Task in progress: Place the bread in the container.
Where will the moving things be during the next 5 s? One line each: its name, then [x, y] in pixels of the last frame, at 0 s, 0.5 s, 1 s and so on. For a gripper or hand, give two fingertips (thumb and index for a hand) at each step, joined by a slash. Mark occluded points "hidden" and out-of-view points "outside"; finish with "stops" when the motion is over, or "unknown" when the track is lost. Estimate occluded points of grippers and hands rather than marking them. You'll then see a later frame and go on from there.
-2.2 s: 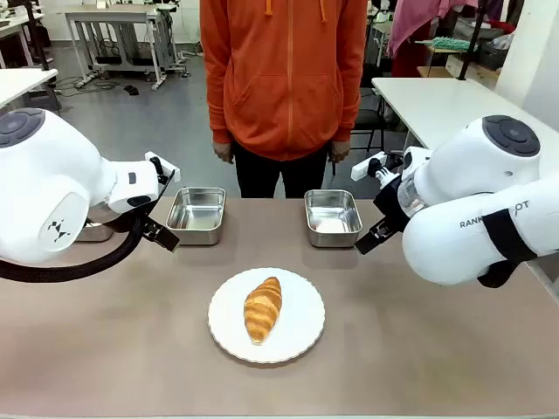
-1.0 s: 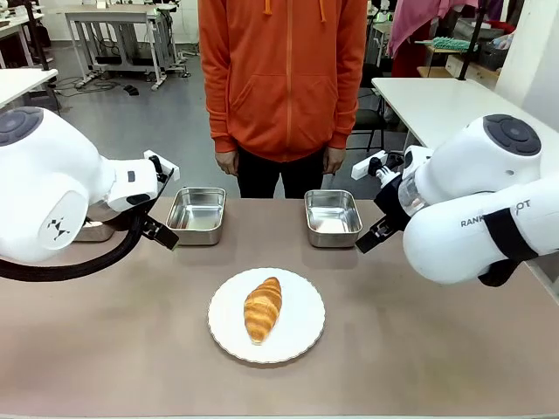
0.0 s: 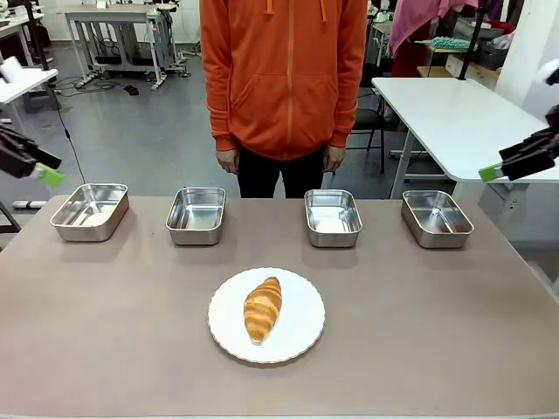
hand on the left: [236, 168]/[237, 174] [236, 167]/[237, 174] [236, 166]/[237, 173] [237, 166]/[237, 173] [237, 166]/[238, 172] [237, 166]/[238, 172] [237, 166]/[238, 172] outside outside [264, 153]/[262, 163] [260, 157]/[259, 165]
hand on the right: [325, 166]/[325, 173] [325, 165]/[324, 172] [324, 165]/[323, 172] [324, 164]/[323, 171] [324, 164]/[323, 171] [324, 164]/[323, 171] [324, 164]/[323, 171] [325, 165]/[324, 171] [326, 165]/[324, 172] [344, 170]/[347, 176] [386, 179]/[400, 183]
robot's left gripper: [49, 183]/[49, 165] [44, 189]/[45, 170] [30, 162]/[27, 147] [5, 137]/[1, 123] [8, 131]/[3, 118] stops
robot's right gripper: [500, 158]/[482, 175] [497, 159]/[479, 177] [510, 145]/[490, 160] [531, 131]/[514, 142] [538, 130]/[523, 139] stops

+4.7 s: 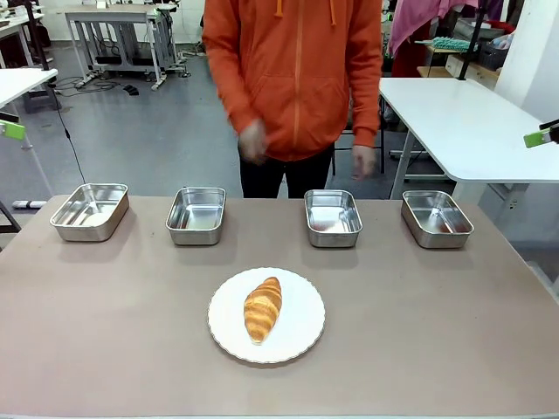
hand on the left: [264, 153]/[262, 163] [257, 161]/[258, 167] [263, 165]/[263, 171] [251, 165]/[252, 172] [239, 165]/[240, 172] [232, 165]/[233, 172] stops
hand on the right: [356, 174]/[362, 179] [406, 182]/[425, 185] [411, 183]/[427, 189] [409, 184]/[428, 192] [405, 184]/[427, 193] [399, 183]/[425, 192] outside outside outside [398, 181]/[424, 192] [397, 181]/[423, 192]
robot's right gripper: [540, 132]/[525, 141] [540, 133]/[525, 141] [540, 133]/[525, 141] [539, 132]/[524, 141] [470, 113]/[448, 118] [375, 177]/[337, 180] [338, 236]/[290, 240] [333, 252]/[284, 250] [326, 254]/[277, 253] [299, 284]/[250, 276] [288, 302]/[240, 294]

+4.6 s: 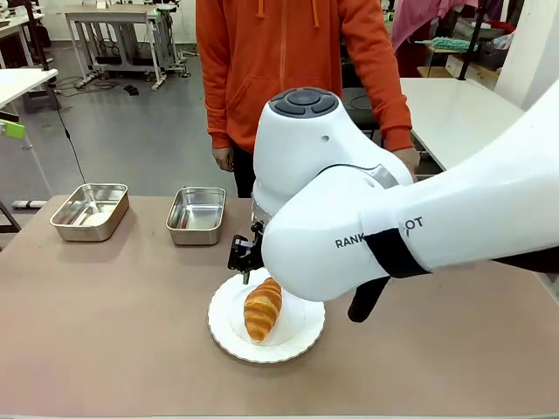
golden croissant: [263, 309] [263, 309] [263, 309] [262, 309] [261, 310] [270, 287] [328, 214] [399, 176] [411, 176] [429, 183] [443, 202]
robot's right gripper: [297, 288]/[248, 280] [287, 306]/[239, 299] [284, 319]/[239, 313] [275, 321]/[245, 317] [273, 323]/[245, 320] [276, 316]/[249, 314] [331, 216]/[303, 213] [417, 178]/[392, 179] [420, 182]/[395, 184] [441, 188]/[418, 189] [450, 210]/[431, 211]

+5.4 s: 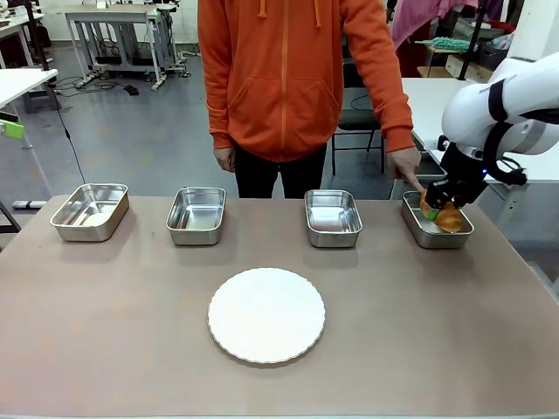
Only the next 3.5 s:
hand on the right: [397, 178]/[423, 191] [397, 178]/[422, 190] [390, 177]/[412, 188] [357, 172]/[368, 180] [324, 167]/[323, 172] [323, 172]/[321, 179] stops
robot's right gripper: [450, 217]/[430, 218] [454, 210]/[426, 212] [455, 207]/[424, 210] [455, 208]/[424, 210] [457, 205]/[425, 207] [488, 199]/[449, 199] [488, 198]/[448, 198] [485, 210]/[445, 210]

